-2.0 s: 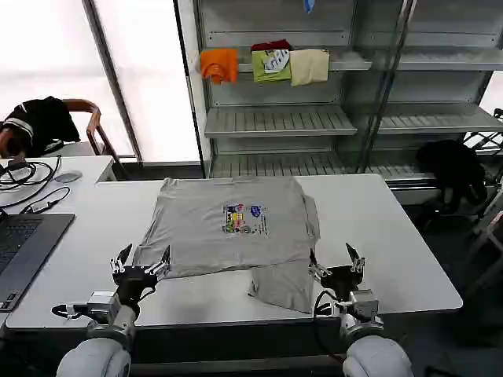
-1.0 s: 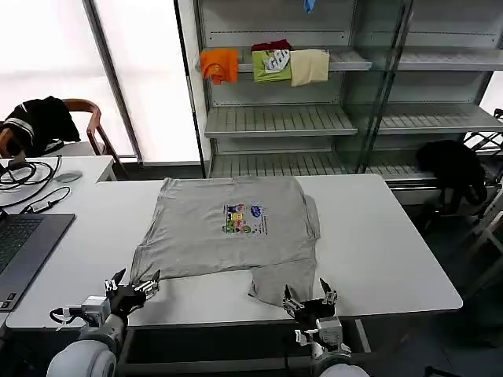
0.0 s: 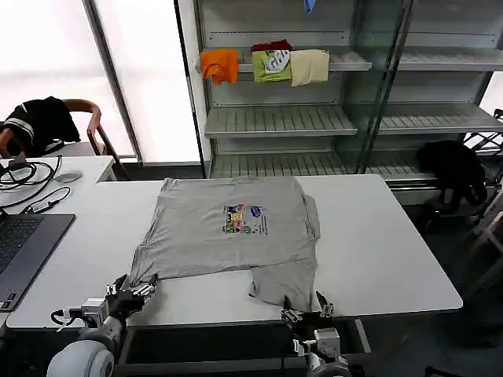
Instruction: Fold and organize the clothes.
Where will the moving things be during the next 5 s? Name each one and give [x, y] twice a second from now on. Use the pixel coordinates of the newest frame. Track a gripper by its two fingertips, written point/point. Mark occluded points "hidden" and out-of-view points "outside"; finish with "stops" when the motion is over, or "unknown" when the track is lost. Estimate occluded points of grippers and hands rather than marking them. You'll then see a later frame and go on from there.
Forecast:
gray printed T-shirt: [235, 229] [235, 229] [235, 229] [234, 225] [234, 215] [234, 211] stops
robot's left gripper: [142, 276]/[143, 276] [149, 277]/[149, 277] [150, 273]/[151, 273] [152, 251]/[152, 251] [154, 225]/[155, 225] [153, 209]/[153, 209] [159, 208]/[159, 208] [147, 207]/[171, 206] [143, 208]/[168, 208] [142, 217]/[168, 217] [142, 226]/[168, 227]
robot's right gripper: [299, 294]/[305, 293] [300, 294]/[300, 294] [307, 277]/[307, 277] [312, 244]/[312, 244] [303, 209]/[303, 209] [296, 192]/[296, 192] [289, 193]/[289, 193] [273, 195]/[297, 194] [279, 194]/[303, 195] [295, 205]/[320, 204] [303, 216]/[328, 215]

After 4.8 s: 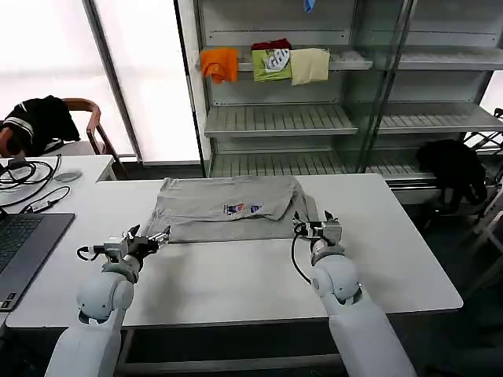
gray printed T-shirt: [233, 210] [233, 210] [233, 210] [233, 210] [233, 211] [235, 216] [240, 222] [248, 240] [248, 246] [248, 251] [248, 251]
robot's left gripper: [142, 225]/[168, 225] [141, 230]/[166, 230] [139, 233]/[164, 233] [149, 236]/[149, 236] [150, 238]/[151, 238] [145, 240]/[145, 240] [146, 245]/[146, 245] [152, 264]/[153, 264] [139, 278]/[169, 280] [139, 277]/[170, 279] [138, 254]/[170, 258]
robot's right gripper: [301, 214]/[326, 212] [303, 220]/[327, 218] [301, 226]/[325, 224] [312, 232]/[312, 232] [311, 234]/[311, 234] [316, 233]/[316, 233] [326, 238]/[326, 238] [334, 260]/[334, 260] [320, 277]/[350, 274] [330, 274]/[360, 272] [346, 244]/[378, 245]

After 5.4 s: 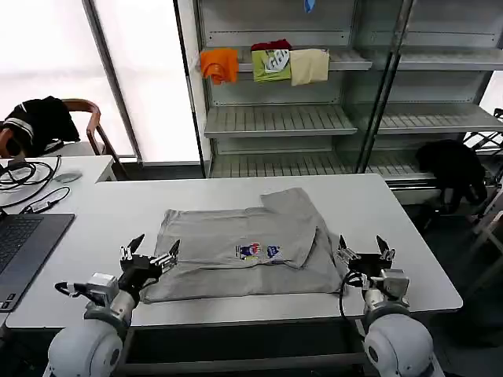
robot's left gripper: [147, 232]/[177, 236] [154, 213]/[182, 217] [166, 206]/[191, 210] [173, 199]/[196, 203] [163, 199]/[185, 202] [161, 205]/[183, 207] [167, 210]/[172, 210] [176, 215]/[176, 215] [177, 216]/[177, 216] [176, 207]/[176, 207] [171, 201]/[172, 201]
robot's right gripper: [342, 227]/[373, 226] [327, 198]/[355, 196] [308, 186]/[333, 183] [298, 177]/[320, 174] [290, 180]/[311, 178] [291, 192]/[311, 189] [294, 195]/[305, 194] [301, 198]/[301, 198] [305, 197]/[305, 197] [302, 176]/[302, 176] [309, 169]/[309, 169]

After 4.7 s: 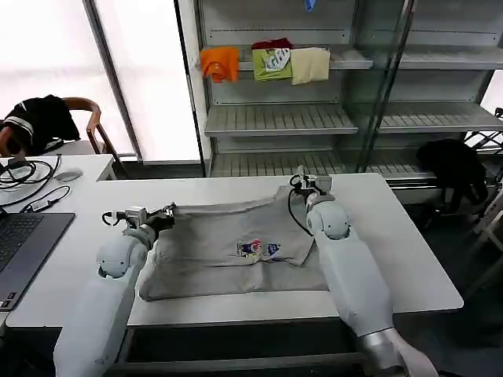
gray printed T-shirt: [246, 247] [246, 249] [247, 254] [248, 263] [248, 265] [248, 265] [248, 265] [248, 265] [247, 265] [239, 264] [169, 258]
robot's left gripper: [174, 203]/[174, 203] [170, 203]/[170, 203] [173, 221]/[174, 221] [173, 242]/[173, 242] [162, 244]/[187, 250] [159, 241]/[186, 246] [154, 245]/[181, 247] [165, 252]/[176, 252] [173, 257]/[173, 257] [161, 248]/[162, 248] [89, 234]/[89, 234]
robot's right gripper: [303, 170]/[303, 170] [315, 175]/[315, 175] [327, 198]/[327, 198] [334, 234]/[334, 234] [321, 252]/[345, 250] [336, 238]/[363, 237] [347, 223]/[377, 221] [348, 219]/[379, 217] [351, 215]/[382, 213] [348, 213]/[378, 212] [344, 211]/[374, 209]

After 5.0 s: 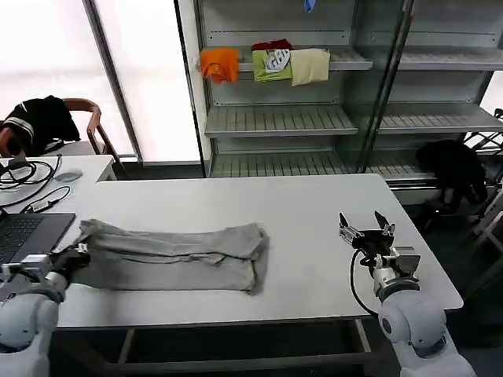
gray printed T-shirt: [169, 258] [162, 256] [185, 256] [195, 257] [197, 258] stops
robot's left gripper: [89, 234]/[89, 234] [82, 216]/[82, 216] [161, 222]/[161, 222] [209, 232]/[209, 232] [226, 235]/[226, 235] [223, 234]/[247, 245] [225, 217]/[251, 222] [176, 218]/[200, 218] [154, 235]/[179, 233] [151, 247]/[175, 245] [164, 252]/[165, 252]
robot's right gripper: [344, 211]/[374, 209] [352, 213]/[382, 212] [358, 218]/[390, 218] [362, 224]/[394, 224] [360, 229]/[392, 229] [359, 231]/[390, 230] [352, 227]/[383, 226] [342, 227]/[372, 224] stops

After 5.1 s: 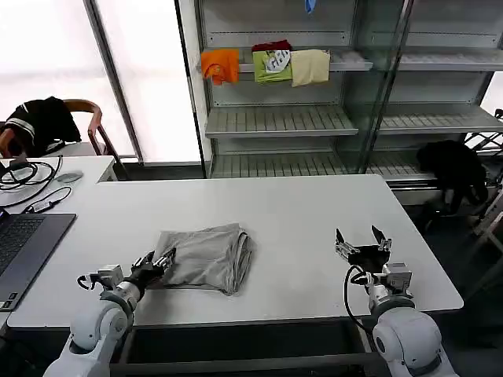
gray printed T-shirt: [200, 258] [202, 258] [169, 257] [94, 242] [101, 241] [147, 242] [189, 249] [200, 251] stops
robot's left gripper: [166, 253]/[166, 253] [170, 252]/[170, 252] [140, 242]/[140, 242] [63, 216]/[63, 216] [84, 213]/[84, 213] [168, 219]/[169, 219] [215, 221]/[239, 230] [228, 216]/[253, 223] [182, 204]/[208, 209] [155, 206]/[183, 208] [146, 207]/[174, 209]
robot's right gripper: [341, 226]/[371, 223] [342, 225]/[372, 223] [340, 223]/[370, 220] [342, 224]/[372, 221] [347, 227]/[377, 225] [350, 234]/[380, 232] [345, 235]/[375, 233] [332, 235]/[361, 233] [289, 229]/[314, 231] [247, 228]/[271, 231] [233, 237]/[257, 240]

